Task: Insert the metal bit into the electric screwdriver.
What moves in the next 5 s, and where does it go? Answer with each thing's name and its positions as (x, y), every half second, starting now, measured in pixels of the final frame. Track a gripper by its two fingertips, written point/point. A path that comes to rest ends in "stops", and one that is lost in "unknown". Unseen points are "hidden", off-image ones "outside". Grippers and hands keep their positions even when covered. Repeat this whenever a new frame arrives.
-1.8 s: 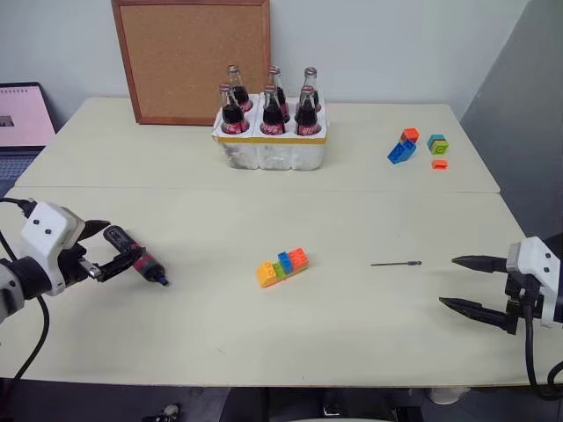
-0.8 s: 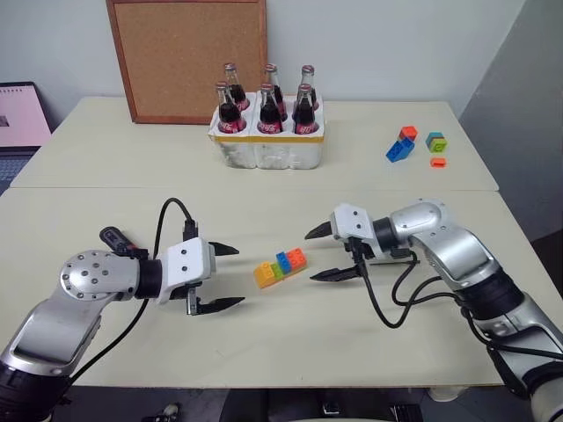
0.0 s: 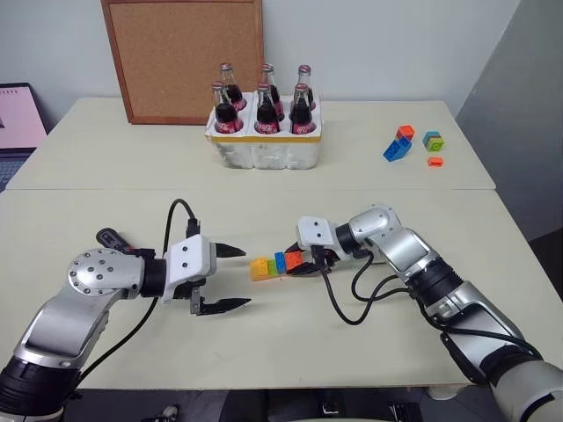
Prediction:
multicolored toy brick stack: (276, 266) (333, 253) (405, 238) (476, 222) (472, 221) (474, 222) stops
left gripper: (246, 254)/(252, 300) (281, 242)/(288, 287) (325, 226)/(333, 272) (369, 211)/(378, 257) (336, 193)/(345, 238) (218, 220)/(203, 264) (155, 243)/(124, 283) (160, 256)/(132, 286) (150, 264)/(135, 280) (148, 263)/(137, 278) (147, 261)/(132, 281)
right gripper: (286, 251)/(287, 273) (344, 243)/(339, 262) (415, 233)/(404, 248) (486, 222)/(468, 234) (486, 207)/(444, 225) (378, 231)/(356, 268) (308, 249)/(298, 299) (303, 255)/(292, 306) (304, 253)/(294, 306) (310, 253)/(302, 306) (318, 255)/(315, 309)

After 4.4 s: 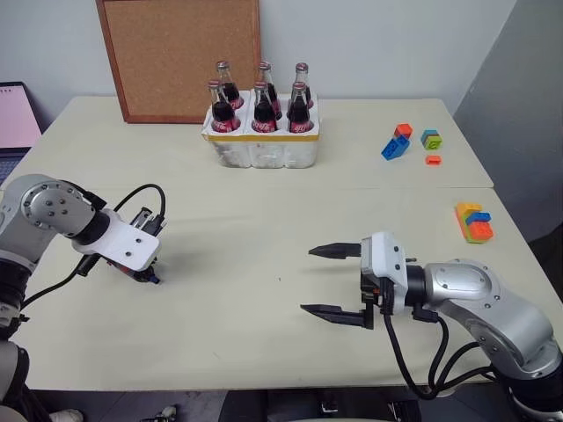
black and red electric screwdriver: (126, 262) (125, 263) (125, 262) (128, 261) (128, 261) (160, 247) (226, 217) (278, 205) (305, 215) (317, 226) (319, 229)
left gripper: (148, 264)/(138, 278) (147, 262)/(133, 281) (149, 260)/(125, 287) (153, 260)/(121, 291) (152, 264)/(132, 283) (182, 250)/(173, 263) (237, 202)/(238, 219) (276, 179)/(285, 196) (300, 191)/(313, 207) (314, 204)/(328, 221) (316, 207)/(331, 223)
right gripper: (308, 252)/(300, 306) (317, 255)/(313, 309) (324, 257)/(324, 312) (326, 258)/(330, 314) (325, 257)/(329, 313) (333, 251)/(335, 306) (351, 243)/(349, 296) (361, 240)/(356, 292) (381, 240)/(377, 286) (397, 241)/(398, 278) (393, 247)/(397, 270)

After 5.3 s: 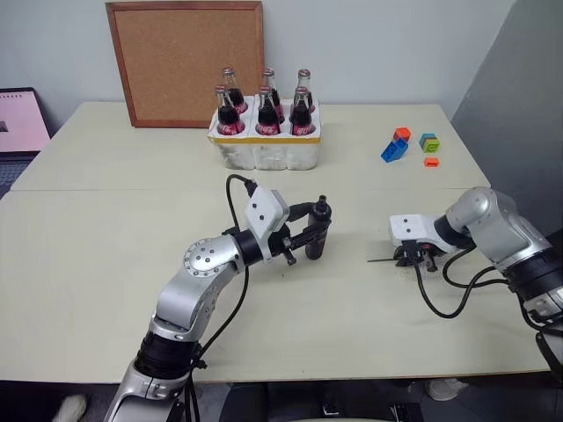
metal screwdriver bit: (391, 259) (380, 212) (366, 153) (354, 129) (331, 139) (332, 150) (334, 164) (333, 164) (332, 166) (332, 172) (331, 175)
right gripper: (394, 254)/(395, 265) (382, 215)/(381, 219) (365, 162)/(362, 166) (352, 139)/(348, 143) (329, 149)/(326, 153) (330, 159)/(327, 163) (331, 169)/(328, 174) (330, 170)/(327, 174) (330, 172)/(326, 176) (330, 177)/(326, 181) (329, 181)/(326, 186)

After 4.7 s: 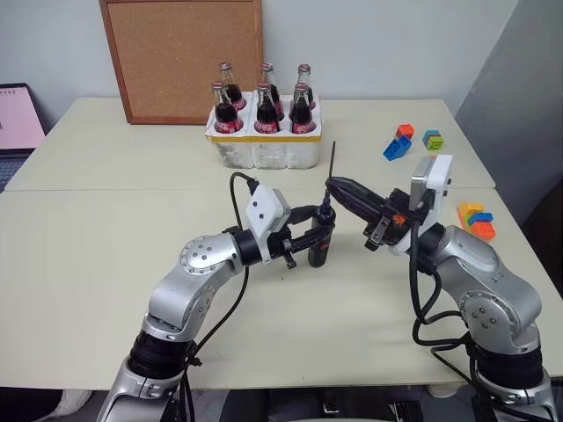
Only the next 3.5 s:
black and red electric screwdriver: (322, 234) (323, 235) (323, 235) (324, 235) (295, 217) (259, 198) (271, 209) (269, 208)
metal screwdriver bit: (331, 173) (331, 176) (332, 179) (335, 179) (322, 184) (310, 206) (325, 229) (324, 226)
left gripper: (320, 210)/(335, 227) (321, 211)/(336, 228) (321, 212)/(336, 228) (323, 211)/(338, 227) (304, 201)/(312, 216) (280, 197)/(277, 209) (279, 202)/(278, 220) (249, 179)/(260, 212)
right gripper: (329, 178)/(325, 182) (330, 184)/(326, 188) (330, 190)/(320, 203) (336, 183)/(315, 209) (359, 179)/(338, 210) (379, 203)/(361, 241) (378, 213)/(363, 254) (382, 214)/(366, 255)

